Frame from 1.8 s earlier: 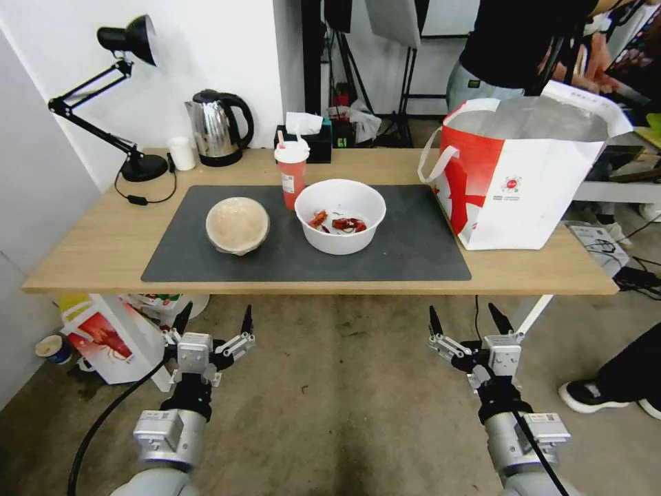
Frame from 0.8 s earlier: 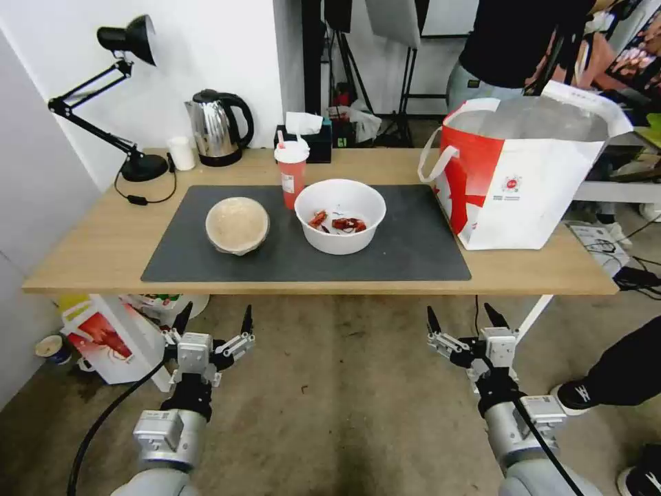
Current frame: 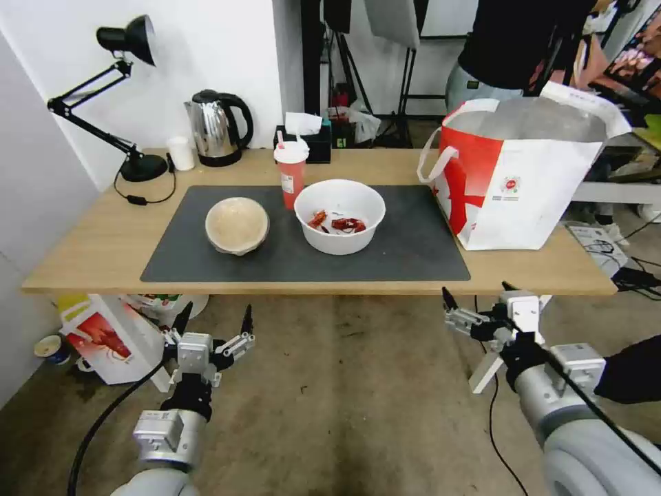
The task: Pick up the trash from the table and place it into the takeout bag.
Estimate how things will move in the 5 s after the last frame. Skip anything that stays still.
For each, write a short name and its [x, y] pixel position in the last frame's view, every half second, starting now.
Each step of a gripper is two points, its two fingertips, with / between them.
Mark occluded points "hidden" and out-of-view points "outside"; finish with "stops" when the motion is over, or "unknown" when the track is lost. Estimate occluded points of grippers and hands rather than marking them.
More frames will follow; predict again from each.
robot's right gripper: [487, 303]/[434, 308] [506, 285]/[449, 289] [479, 236]/[425, 251] [461, 202]/[415, 219] [423, 149]/[385, 161] [351, 124]/[324, 149] [312, 136]/[304, 180] [313, 174]/[315, 214] [322, 199]/[326, 237] [338, 204]/[340, 241] [340, 210]/[340, 244]

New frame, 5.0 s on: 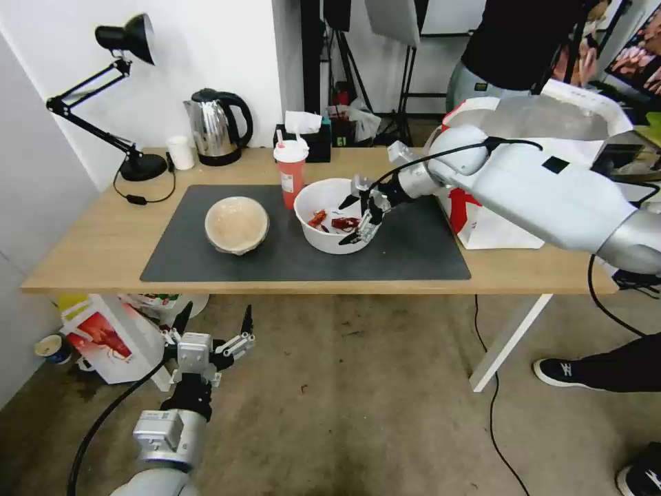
white plastic bowl with food scraps: [340, 216] [340, 216] [340, 216] [340, 216] [340, 216] [340, 216] [340, 216] [340, 216] [346, 214] [344, 215] [346, 193]
robot's right gripper: [340, 210]/[340, 244] [333, 208]/[333, 241] [332, 211]/[332, 245] [327, 216]/[327, 250] [330, 220]/[330, 254] [336, 219]/[336, 253] [343, 222]/[345, 256] [345, 234]/[346, 255] [346, 246]/[346, 248] [342, 248]/[342, 248] [338, 223]/[338, 223]

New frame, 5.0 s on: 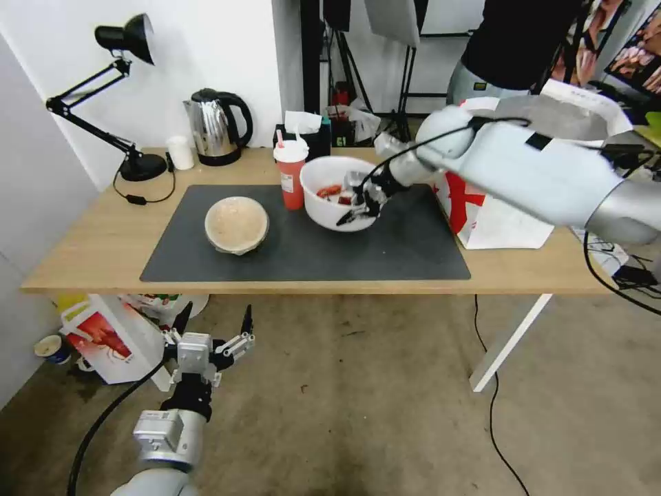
white plastic bowl with food scraps: [346, 193] [351, 157] [378, 88] [431, 90] [475, 90] [490, 80] [501, 75] [505, 96] [500, 116] [495, 142] hidden
robot's right gripper: [338, 223]/[338, 223] [344, 188]/[344, 188] [365, 123]/[365, 123] [419, 125]/[419, 125] [461, 118]/[461, 118] [467, 107]/[467, 107] [477, 99]/[477, 99] [479, 119]/[479, 119] [475, 139]/[475, 139] [472, 134]/[468, 140] [476, 117]/[463, 138]

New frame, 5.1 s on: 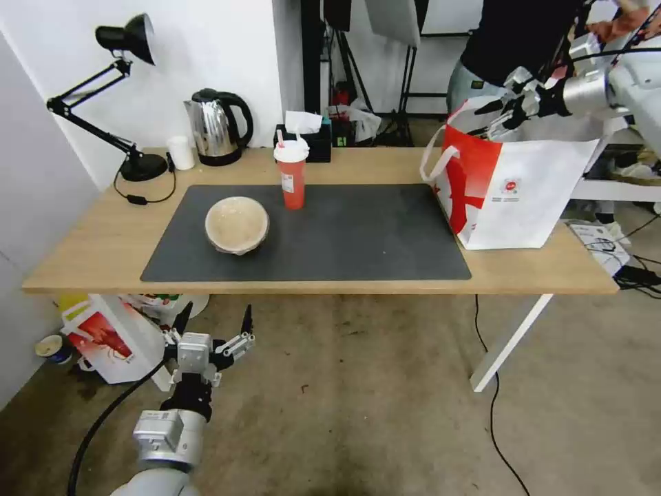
robot's right gripper: [476, 114]/[462, 138] [469, 85]/[451, 112] [469, 12]/[434, 31] [469, 54]/[420, 56] [483, 127]/[422, 135] [468, 215]/[407, 225] [469, 255]/[410, 264] [458, 274]/[401, 288] [462, 286]/[406, 298] [482, 294]/[422, 299] [486, 308]/[426, 309]

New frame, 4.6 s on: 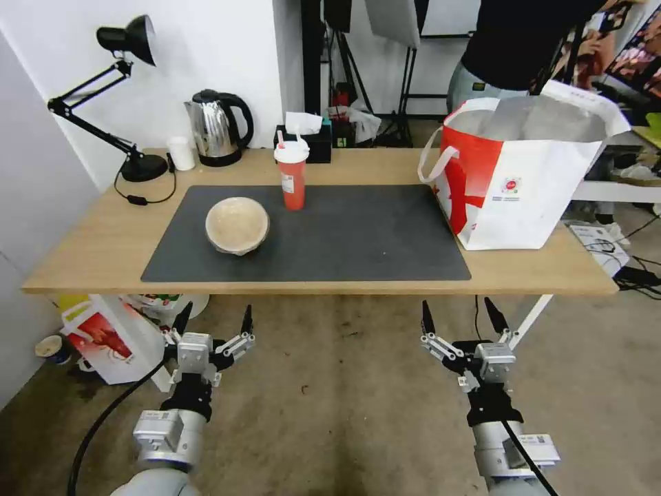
robot's right gripper: [484, 298]/[424, 301] [485, 308]/[425, 309] [486, 307]/[425, 308] [486, 237]/[419, 244] [435, 192]/[381, 206] [382, 177]/[341, 187] [350, 167]/[312, 176] [329, 173]/[291, 183] [325, 164]/[287, 172] [320, 155]/[282, 162] [318, 154]/[281, 162]

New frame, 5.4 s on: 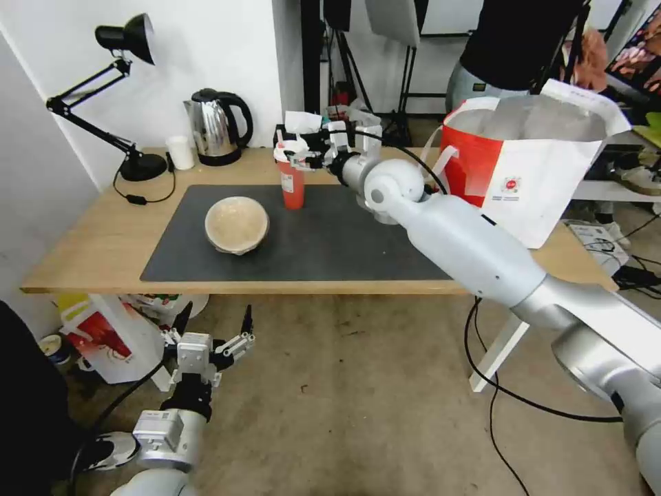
red drink cup with white lid and straw: [291, 175] [291, 175] [291, 175] [291, 175] [291, 175] [291, 175] [291, 175] [291, 174] [292, 171] [305, 148] [328, 122]
robot's right gripper: [321, 145]/[285, 151] [319, 147]/[284, 152] [309, 153]/[274, 159] [308, 160]/[274, 167] [311, 164]/[277, 171] [309, 164]/[276, 170] [309, 166]/[277, 172] [303, 169]/[277, 173] [295, 172]/[283, 174] [301, 147]/[298, 148] [341, 113]/[338, 114]

